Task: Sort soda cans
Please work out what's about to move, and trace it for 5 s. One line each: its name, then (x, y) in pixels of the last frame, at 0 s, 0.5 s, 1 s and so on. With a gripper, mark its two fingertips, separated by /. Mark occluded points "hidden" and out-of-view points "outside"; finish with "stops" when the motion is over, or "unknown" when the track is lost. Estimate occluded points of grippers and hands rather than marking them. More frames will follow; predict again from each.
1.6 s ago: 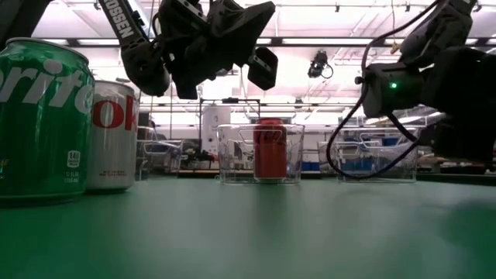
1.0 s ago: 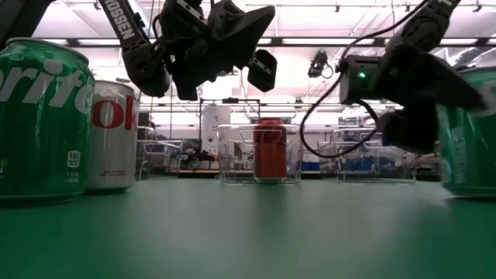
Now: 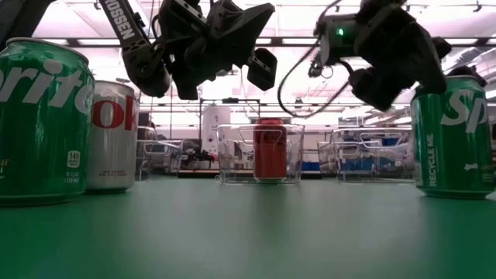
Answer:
green Sprite can: (453, 136) (446, 137) (440, 139) (394, 115) (347, 87) (341, 110) (351, 144) (350, 148) (349, 152) stops
robot's left gripper: (269, 7)/(268, 7) (268, 6)/(267, 5) outside outside outside outside (232, 1)/(231, 1) outside (229, 26)/(229, 26) (182, 39)/(182, 38) (130, 51)/(125, 43)
robot's right gripper: (442, 83)/(484, 114) (438, 103)/(453, 124) (436, 118)/(439, 129) (387, 94)/(394, 103) (324, 59)/(340, 64) (333, 109)/(348, 111) (340, 134)/(355, 136) (344, 144)/(359, 147) (331, 138)/(346, 139) (319, 103)/(329, 107) (305, 54)/(311, 64)

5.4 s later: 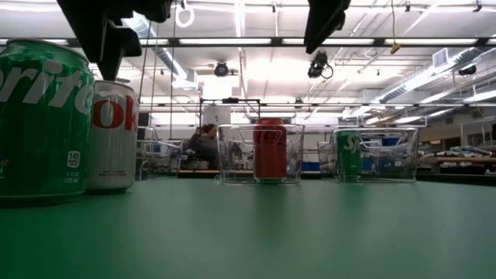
silver Diet Coke can: (107, 136) (106, 136) (106, 136) (107, 136) (109, 136) (109, 136) (111, 136) (113, 136) (137, 113) (153, 94) (155, 107)
robot's left gripper: (110, 84)/(96, 65) (110, 101)/(88, 87) (110, 90)/(88, 68) (123, 99)/(109, 83) (126, 100)/(113, 84) (120, 97)/(102, 75) (113, 110)/(93, 94) (130, 138)/(111, 128) (147, 121)/(136, 118) (174, 74)/(175, 73) (155, 107)/(162, 107)

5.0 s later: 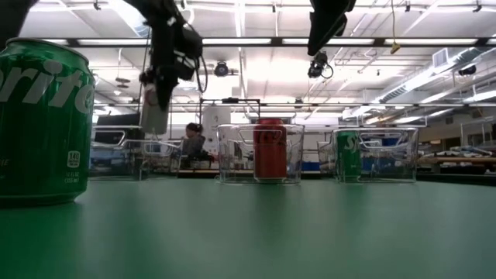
silver Diet Coke can: (155, 108) (170, 141) (167, 148) (161, 153) (158, 154) stops
robot's left gripper: (155, 110)/(163, 110) (167, 140)/(176, 142) (166, 150)/(176, 151) (159, 153)/(171, 156) (155, 149)/(163, 153) (154, 139)/(161, 145) (188, 97)/(197, 99) (214, 38)/(218, 35) (212, 2)/(212, 2) outside outside
robot's right gripper: (311, 48)/(311, 54) (316, 45)/(315, 52) (317, 43)/(316, 50) (317, 43)/(315, 50) (311, 40)/(310, 48) (310, 40)/(309, 47) (313, 44)/(311, 49) (303, 92)/(303, 93) (267, 105)/(267, 106) (238, 85)/(238, 86) (171, 83)/(176, 96)

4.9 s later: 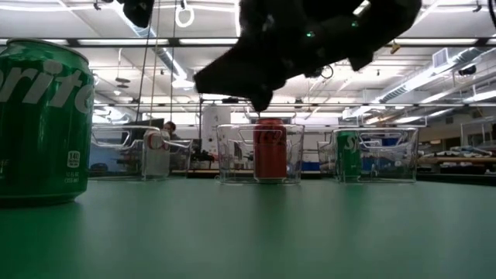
green Sprite can: (40, 122) (40, 122) (40, 122) (25, 120) (23, 120) (130, 91) (272, 64) (322, 99) (350, 128) (355, 144) (354, 152)
robot's right gripper: (195, 80)/(197, 89) (127, 33)/(144, 77) (55, 29)/(87, 83) outside/(42, 122) outside/(38, 126) (120, 75)/(137, 91) (263, 63)/(270, 63) (323, 92)/(341, 89) (339, 123)/(361, 124) (341, 131)/(366, 134) (341, 134)/(365, 137)

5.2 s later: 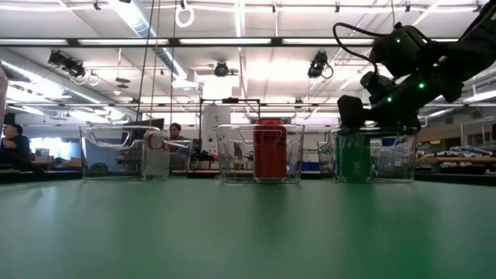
robot's left gripper: outside outside outside outside outside (1, 53)/outside outside outside outside outside outside
robot's right gripper: (338, 133)/(366, 136) (331, 121)/(355, 123) (309, 68)/(324, 71) (310, 64)/(321, 69) (308, 65)/(319, 70) (308, 67)/(318, 72) stops

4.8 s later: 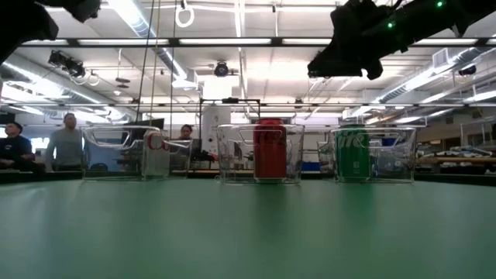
silver Diet Coke can: (0, 116) (0, 116) (3, 118) (126, 67) (129, 99) (131, 132) (134, 147) (136, 149) (136, 151) (142, 152) (157, 155)
robot's left gripper: outside outside outside (123, 70)/(120, 61) (143, 88)/(152, 87) (125, 135)/(134, 136) (129, 143)/(138, 143) (129, 151)/(138, 152) (129, 147)/(141, 149) (126, 138)/(135, 141) (134, 131)/(144, 133)

